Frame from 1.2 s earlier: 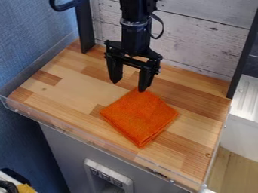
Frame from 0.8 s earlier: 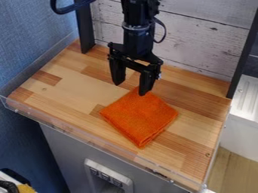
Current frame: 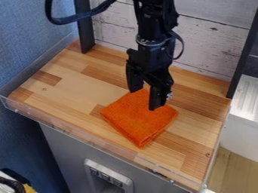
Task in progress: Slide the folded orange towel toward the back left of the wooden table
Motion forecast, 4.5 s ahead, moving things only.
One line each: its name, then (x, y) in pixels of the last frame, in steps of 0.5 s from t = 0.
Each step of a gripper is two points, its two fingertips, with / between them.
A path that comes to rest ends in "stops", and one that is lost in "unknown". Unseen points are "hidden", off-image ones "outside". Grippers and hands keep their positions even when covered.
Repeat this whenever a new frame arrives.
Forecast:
folded orange towel: (139, 116) (139, 116) (139, 116) (137, 113) (132, 109) (127, 103) (119, 93) (114, 87) (112, 85) (112, 85)
black robot gripper: (133, 92)/(152, 110) (138, 104)/(150, 115) (143, 116)/(149, 121) (141, 119)/(145, 121) (135, 115)/(139, 118) (129, 110)/(133, 112) (122, 98)/(126, 100) (117, 86)/(129, 89) (114, 73)/(139, 79) (125, 67)/(156, 75)

